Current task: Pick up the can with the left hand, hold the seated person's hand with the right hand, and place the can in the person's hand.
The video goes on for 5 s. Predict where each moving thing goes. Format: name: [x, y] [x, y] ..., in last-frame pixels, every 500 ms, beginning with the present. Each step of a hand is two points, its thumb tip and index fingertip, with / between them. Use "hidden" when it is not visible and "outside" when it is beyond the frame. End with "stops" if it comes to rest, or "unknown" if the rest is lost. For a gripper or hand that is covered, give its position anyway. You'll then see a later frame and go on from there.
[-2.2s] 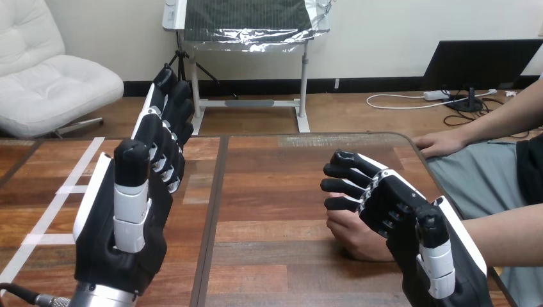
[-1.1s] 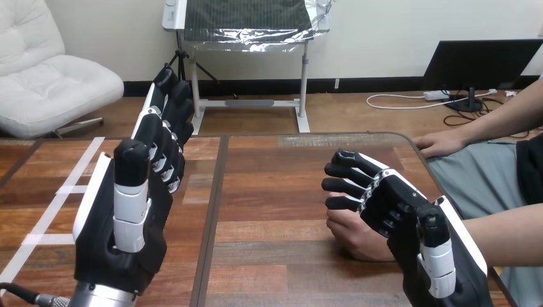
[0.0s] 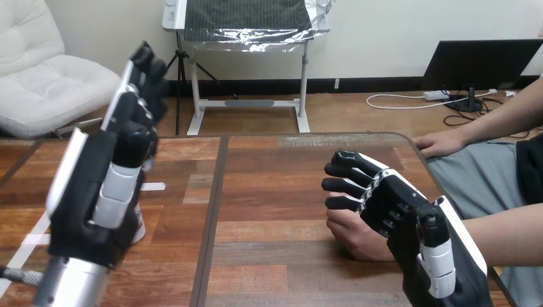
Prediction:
left robot hand: [138, 127]/[145, 43] [155, 126]/[111, 34] [147, 121]/[84, 30] [140, 116]/[56, 26] [138, 128]/[54, 43] [140, 151]/[68, 74] [142, 174]/[82, 105] [148, 183]/[93, 116] [153, 189]/[102, 123] [155, 199]/[105, 137] [154, 208]/[106, 152]

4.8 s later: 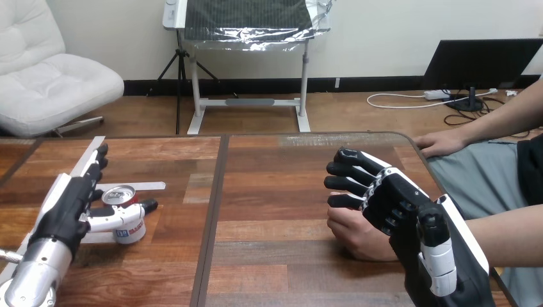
left robot hand: [156, 204]/[106, 146] [151, 214]/[107, 160] [151, 226]/[111, 176] [151, 230]/[113, 182] [150, 232]/[115, 184] [149, 234]/[116, 187] [150, 233]/[119, 187] [151, 229]/[123, 185] [150, 222]/[122, 181] [150, 218]/[122, 179] [150, 215]/[126, 178]

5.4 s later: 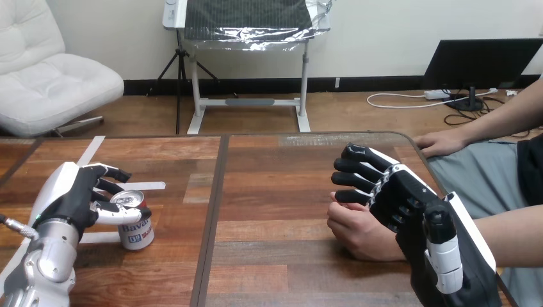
left robot hand: [151, 213]/[130, 177] [152, 219]/[132, 184] [153, 227]/[134, 190] [156, 234]/[133, 193] [155, 231]/[133, 192] [154, 228]/[136, 189] [153, 224]/[137, 187] [153, 222]/[138, 190] [153, 224]/[136, 193] stops

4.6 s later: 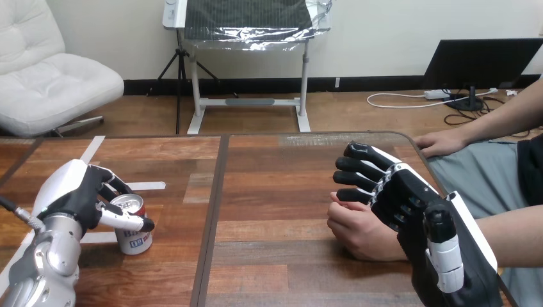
red and white drink can: [132, 224] [132, 224] [134, 223] [146, 216] [160, 199] [169, 181] [176, 173] [182, 165] [185, 158] [186, 152] [186, 150]
left robot hand: [154, 226]/[134, 194] [154, 226]/[134, 194] [156, 225]/[137, 193] [168, 217]/[148, 185] [182, 202]/[163, 168] [191, 186]/[172, 150] [198, 178]/[179, 139] [204, 171]/[185, 130] [208, 165]/[188, 122] [209, 159]/[189, 117] [209, 157]/[189, 114]
right robot hand: [439, 208]/[344, 150] [439, 208]/[344, 150] [437, 206]/[345, 147] [426, 204]/[345, 140] [405, 203]/[347, 139] [394, 198]/[357, 132] [380, 202]/[366, 129] [375, 211]/[376, 130] [383, 228]/[386, 142] [395, 247]/[392, 159] [405, 263]/[396, 176]

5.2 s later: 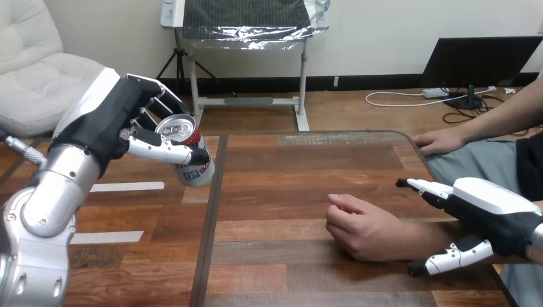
right robot hand: [409, 269]/[396, 182] [413, 276]/[396, 189] [415, 283]/[395, 198] [418, 289]/[395, 208] [419, 291]/[398, 214] [417, 289]/[403, 216] [415, 287]/[407, 219] [413, 282]/[411, 222] [413, 276]/[414, 223] [414, 276]/[417, 223] [414, 275]/[419, 222]

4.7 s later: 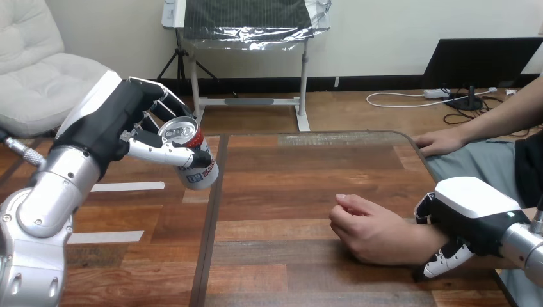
red and white drink can: [188, 153] [194, 153] [203, 158] [215, 167] [227, 176] [240, 175] [254, 174] [268, 171] [273, 162] [278, 152] [283, 144]
left robot hand: [211, 159]/[193, 116] [216, 160]/[198, 116] [224, 165]/[207, 122] [235, 172]/[219, 132] [245, 180]/[231, 142] [259, 179]/[244, 142] [272, 179]/[258, 142] [286, 176]/[272, 140] [292, 168]/[278, 131] [299, 159]/[284, 122] [304, 152]/[288, 114]
right robot hand: [414, 276]/[418, 223] [415, 274]/[419, 222] [412, 269]/[419, 218] [408, 261]/[416, 213] [404, 254]/[414, 208] [387, 244]/[397, 199] [370, 235]/[381, 191] [350, 226]/[361, 182] [346, 223]/[358, 180] [341, 221]/[354, 178] [338, 220]/[351, 176]
human hand on the left: [337, 197]/[338, 209] [337, 194]/[332, 205] [340, 188]/[319, 208] [343, 179]/[301, 217] [346, 171]/[283, 225] [330, 162]/[269, 216] [314, 153]/[254, 206] [296, 139]/[243, 189] [298, 131]/[248, 178] [299, 123]/[254, 167] [300, 116]/[259, 158]

